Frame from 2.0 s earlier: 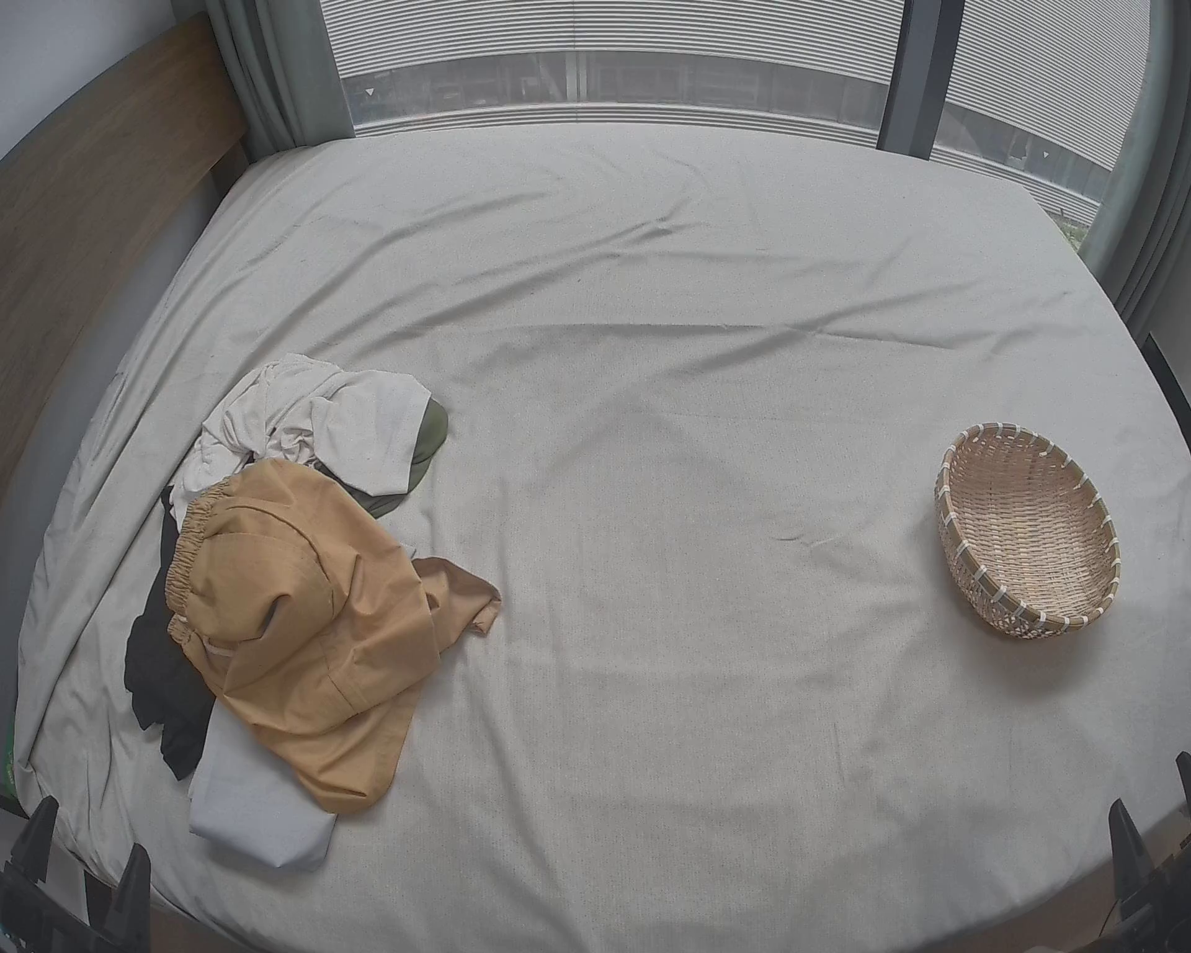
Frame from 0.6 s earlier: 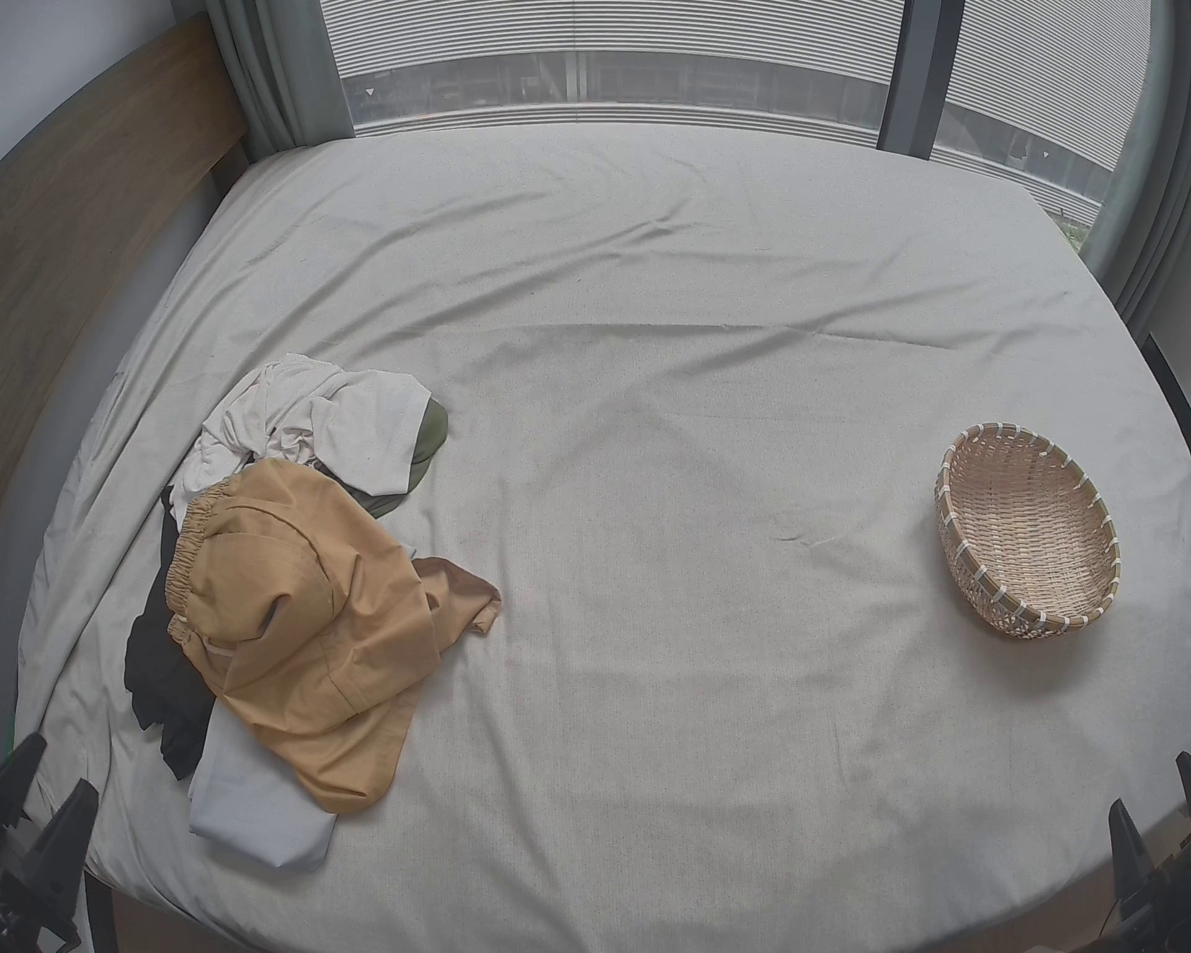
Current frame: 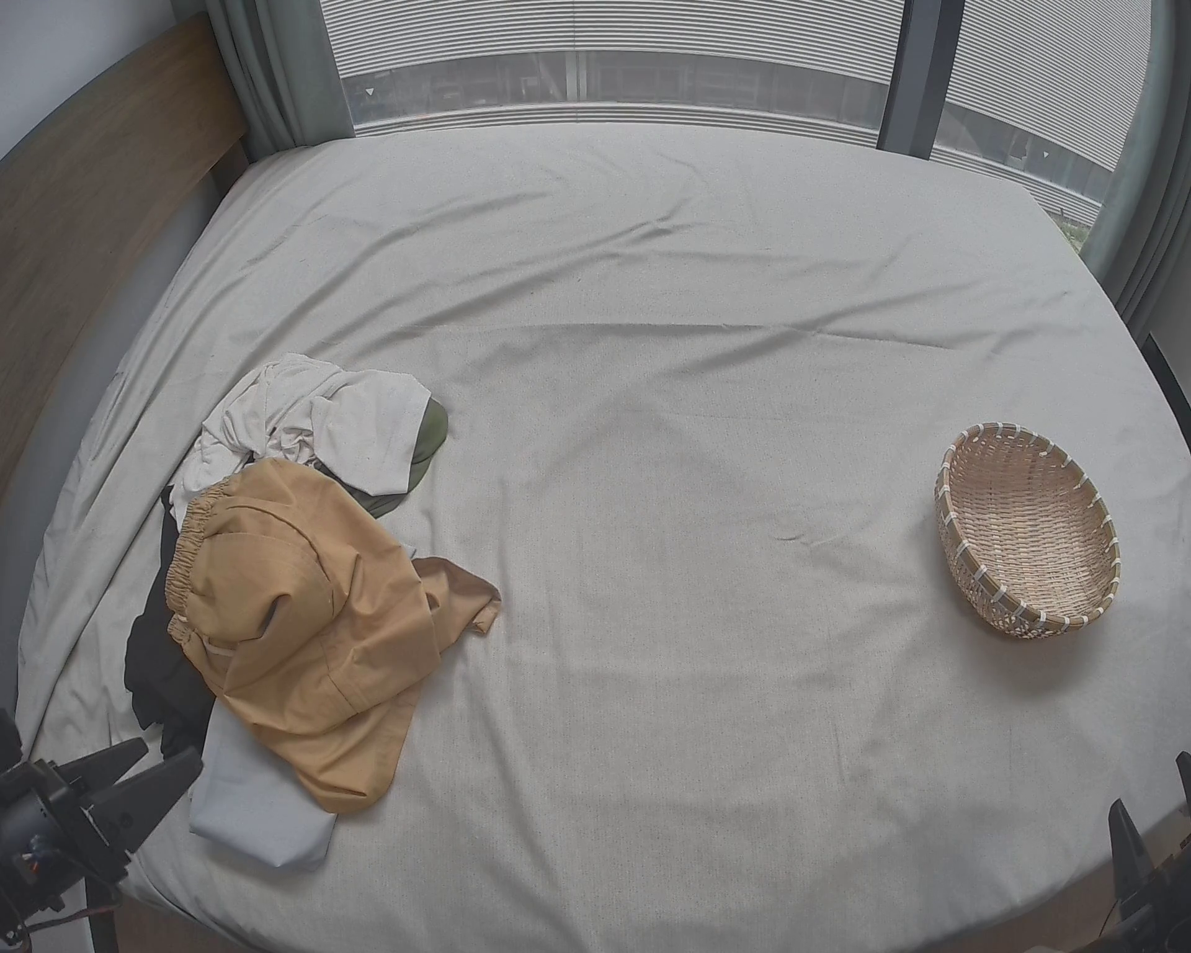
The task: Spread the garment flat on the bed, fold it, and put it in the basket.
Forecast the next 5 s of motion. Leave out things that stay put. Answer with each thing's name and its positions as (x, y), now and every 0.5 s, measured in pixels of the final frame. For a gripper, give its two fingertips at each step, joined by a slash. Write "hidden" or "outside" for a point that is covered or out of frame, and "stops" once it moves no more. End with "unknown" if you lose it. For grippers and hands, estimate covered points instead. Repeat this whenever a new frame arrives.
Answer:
tan drawstring shorts: (315, 629) (315, 629) (315, 629) (315, 629) (315, 629) (315, 625) (323, 617) (363, 611) (436, 623) (531, 648) (604, 669)
robot's left gripper: (146, 737)/(196, 749) (221, 729)/(289, 716) (266, 747)/(334, 726) (289, 779)/(356, 755) (301, 758)/(367, 734) (313, 727)/(374, 698) (368, 725)/(373, 722) (458, 697)/(463, 695) (593, 685)/(599, 683) (723, 715)/(730, 714) (793, 717)/(800, 716)

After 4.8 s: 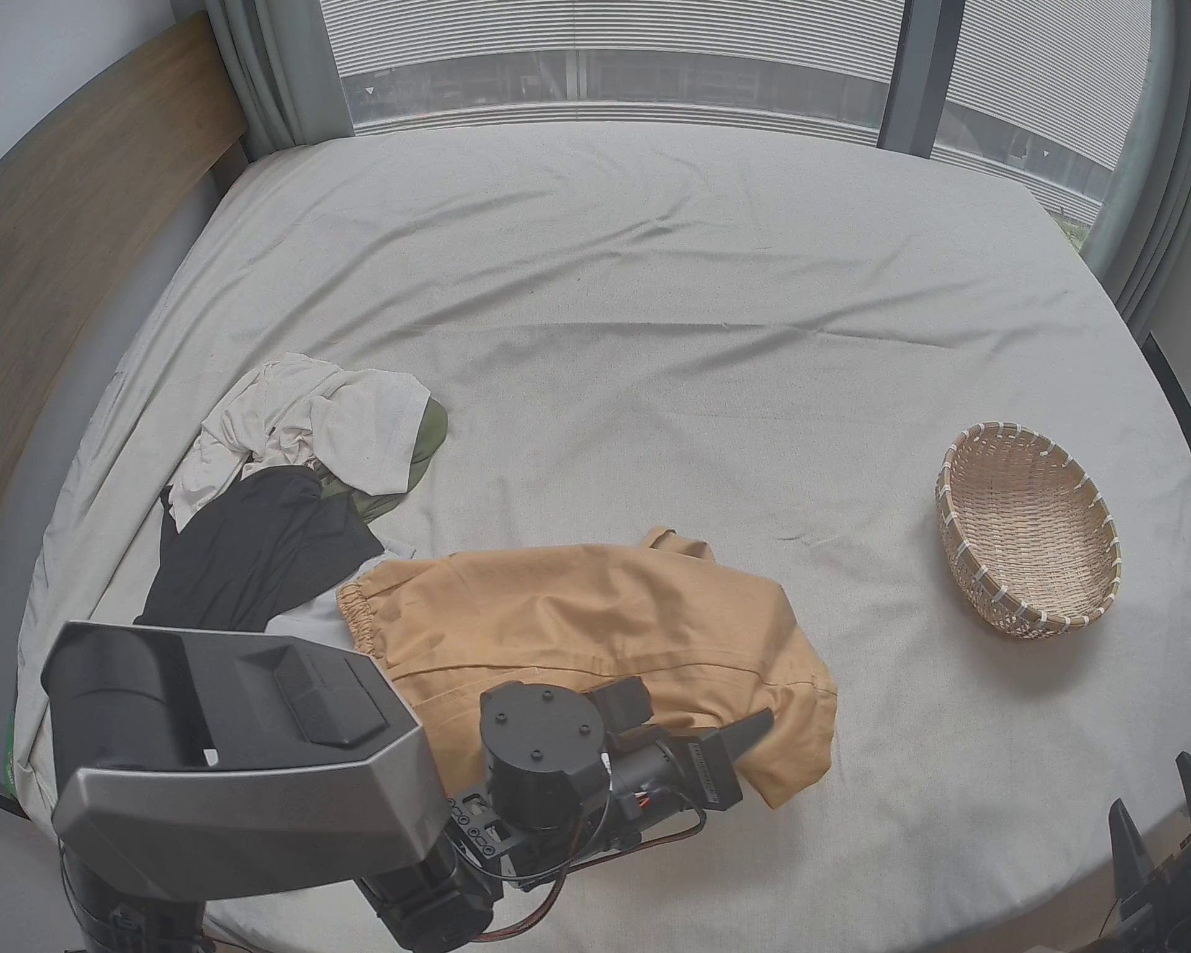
tan drawstring shorts: (588, 663) (627, 677) (622, 687) stops
robot's left gripper: (766, 716)/(773, 715) (795, 728)/(819, 727) (721, 789)/(808, 792) (593, 764)/(684, 767) (379, 697)/(441, 685) (361, 726)/(428, 721) (391, 733)/(458, 730) (421, 705)/(487, 695) (428, 675)/(492, 661) (444, 673)/(500, 660) (463, 628)/(467, 627)

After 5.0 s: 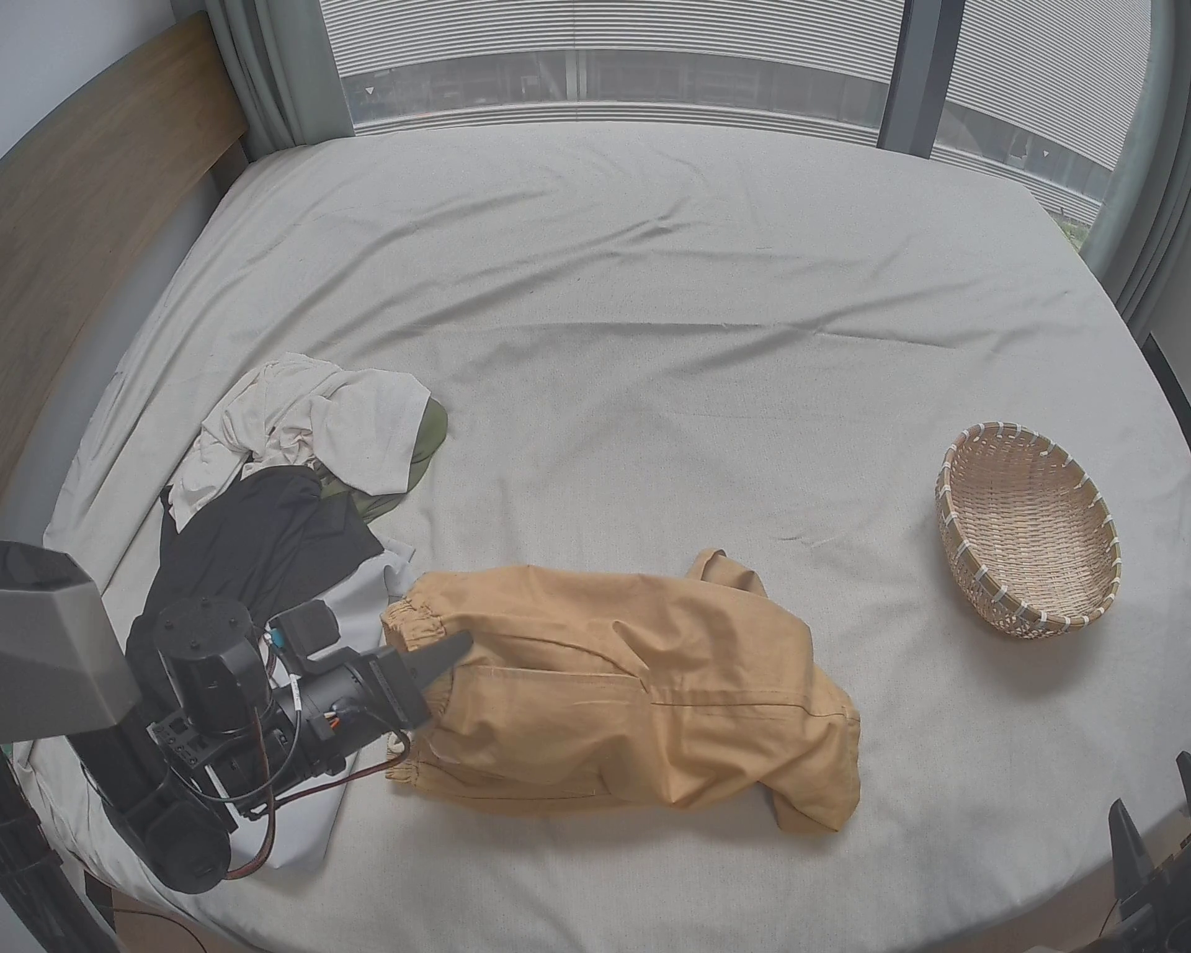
tan drawstring shorts: (622, 687) (610, 677) stops
robot's left gripper: (463, 628)/(467, 627) (446, 527)/(449, 525) (427, 504)/(430, 502) (408, 510)/(411, 509) (392, 523)/(395, 522) (392, 531)/(396, 530) (392, 533)/(396, 532) (392, 538)/(395, 537) stops
robot's right gripper: (1122, 796)/(1184, 751) (1128, 791)/(1188, 746) (1159, 740)/outside (1065, 654)/(1085, 652) (927, 659)/(974, 673) (867, 682)/(916, 705) (833, 703)/(882, 727) (802, 714)/(848, 744) (809, 672)/(844, 710) (816, 681)/(847, 718) (828, 699)/(832, 703)

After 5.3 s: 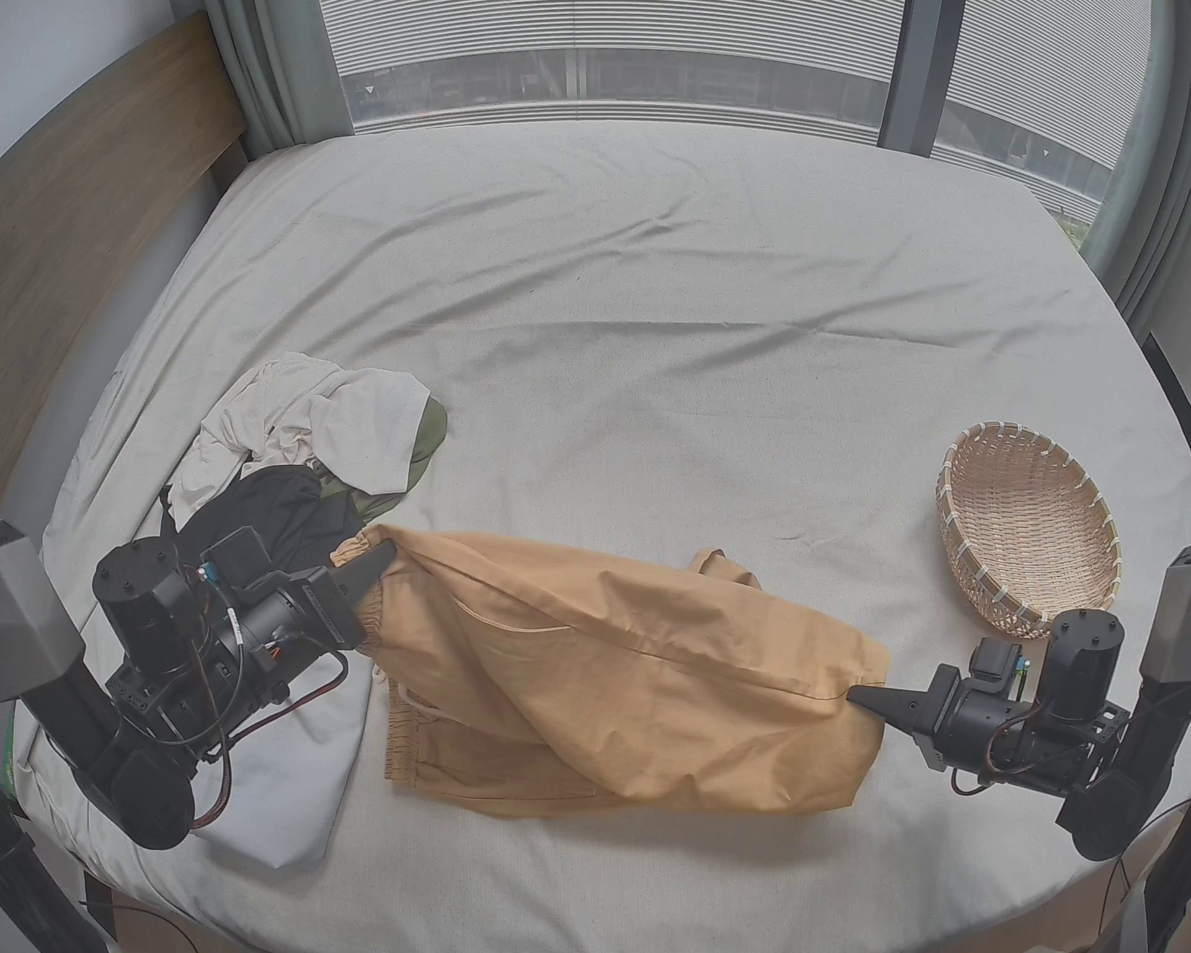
tan drawstring shorts: (605, 674) (602, 677) (599, 679) (599, 679) (604, 675) (621, 648) (642, 611) (646, 596) (647, 572) (645, 553) (640, 543)
robot's left gripper: (386, 547)/(390, 546) (375, 549)/(379, 549) (379, 552)/(382, 551) (385, 553)/(389, 552) (388, 548)/(392, 548) (400, 491)/(404, 491) (388, 466)/(391, 465) (352, 460)/(355, 459) (340, 436)/(343, 434) (360, 388)/(363, 386) (385, 365)/(388, 364)
robot's right gripper: (856, 687)/(857, 689) (864, 696)/(866, 699) (805, 654)/(833, 694) (782, 659)/(812, 697) (799, 673)/(801, 675) (862, 606)/(863, 608) (959, 476)/(958, 478) (976, 446)/(975, 448) (989, 408)/(989, 410) (951, 368)/(952, 370) (915, 342)/(916, 344)

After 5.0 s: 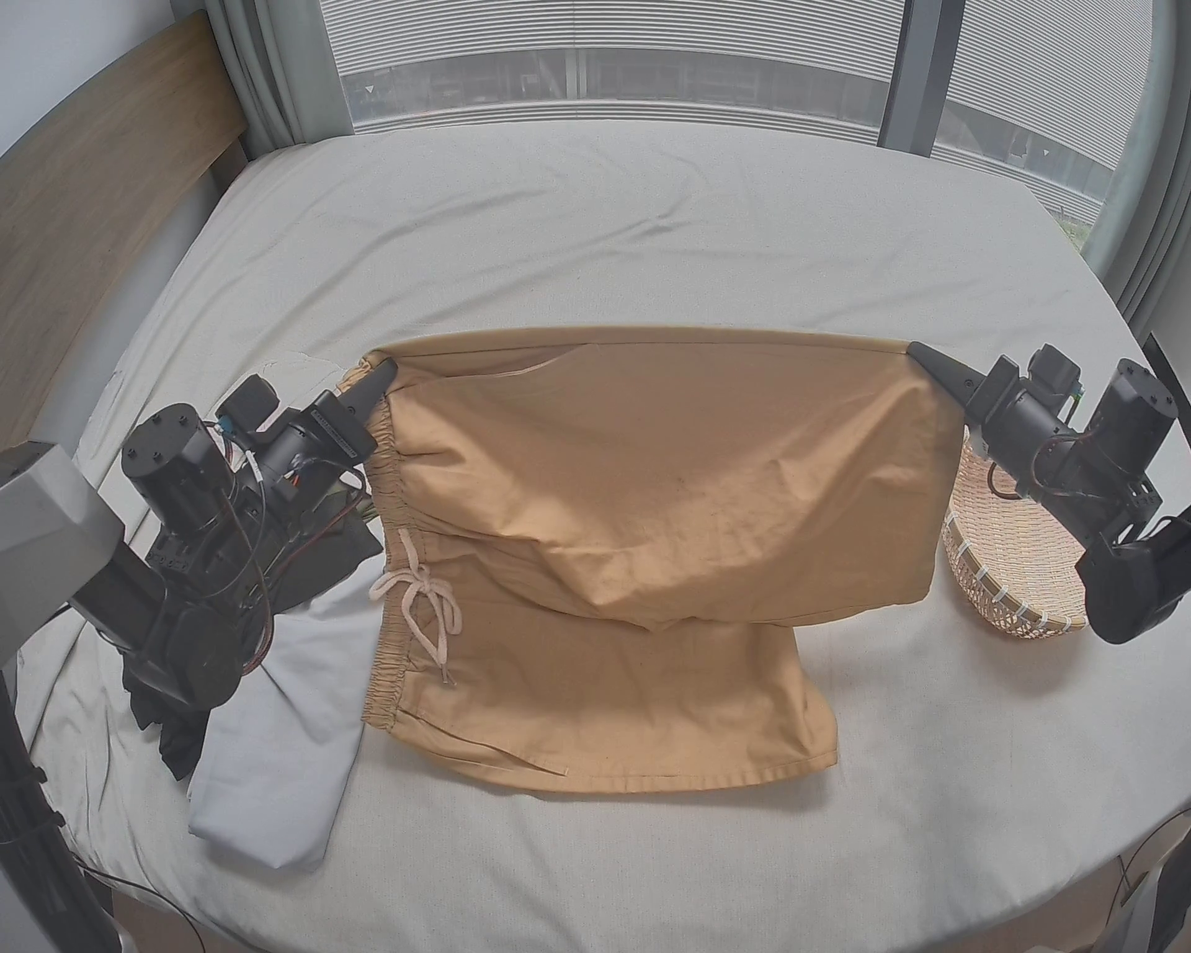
tan drawstring shorts: (640, 543) (628, 555) (603, 597) (601, 602) stops
robot's left gripper: (385, 365)/(388, 364) (382, 373)/(394, 365) (375, 421)/(427, 382) (348, 498)/(403, 458) (332, 557)/(388, 523) (340, 575)/(398, 543) (340, 579)/(398, 548) (343, 586)/(402, 555) stops
robot's right gripper: (915, 342)/(916, 344) (890, 330)/(895, 339) (861, 372)/(888, 412) (858, 553)/(896, 572) (844, 670)/(894, 673) (809, 717)/(863, 714) (795, 733)/(853, 727) (800, 760)/(861, 742) (783, 743)/(845, 724) (788, 783)/(791, 782) (766, 824)/(769, 822)

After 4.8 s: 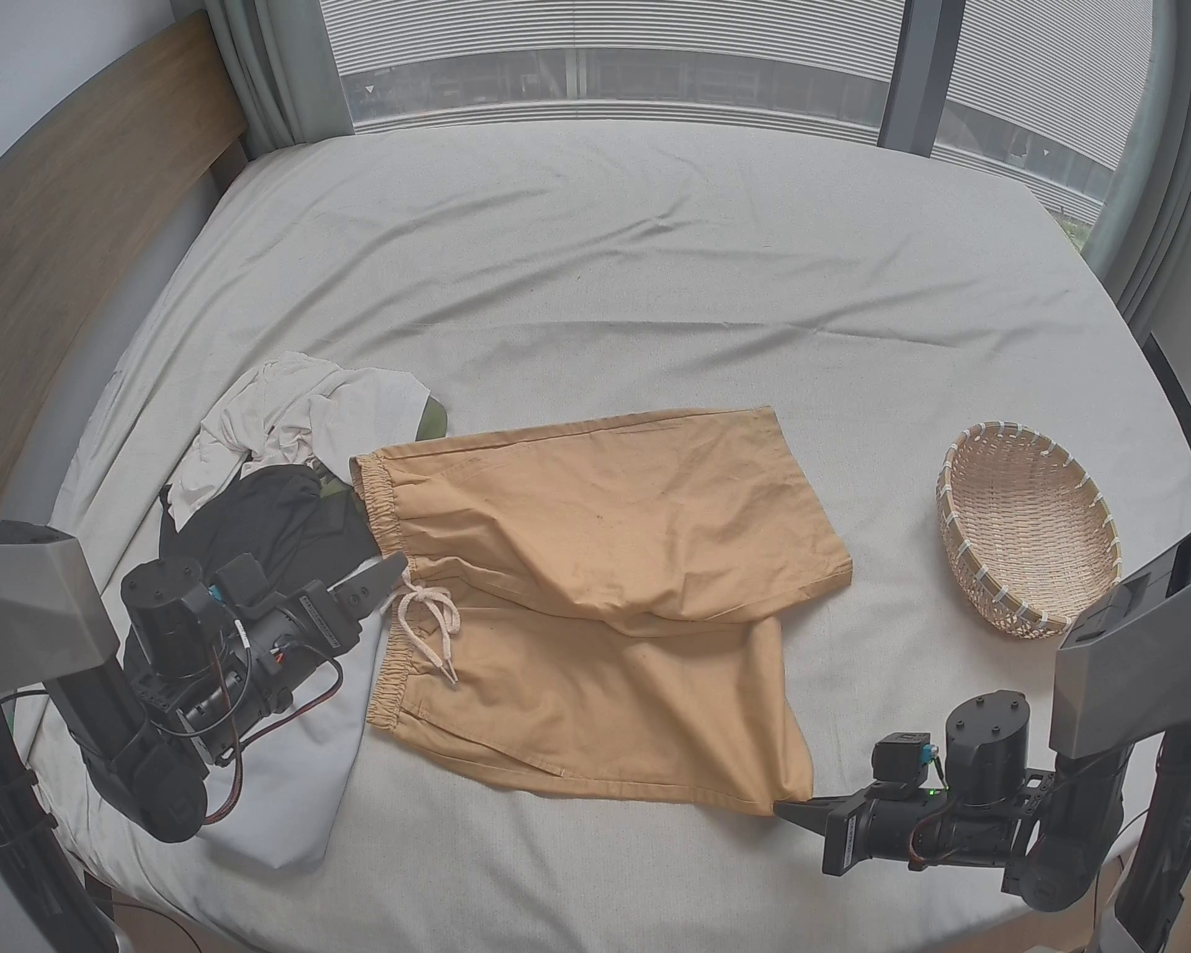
robot's left gripper: (342, 590)/(401, 559) (342, 591)/(400, 560) (343, 591)/(404, 562) (345, 593)/(406, 565) (348, 592)/(409, 564) (357, 595)/(420, 569) (358, 603)/(421, 577) (358, 610)/(421, 585) (357, 609)/(420, 586) (306, 637)/(375, 638) (305, 650)/(374, 652)
robot's right gripper: (778, 805)/(781, 803) (759, 832)/(763, 830) (749, 811)/(818, 783) (790, 740)/(859, 723) (783, 691)/(850, 687) (742, 689)/(795, 685) (774, 695)/(777, 695) (771, 692)/(774, 691) (756, 693)/(759, 692) (759, 691)/(762, 690) (667, 712)/(742, 688)

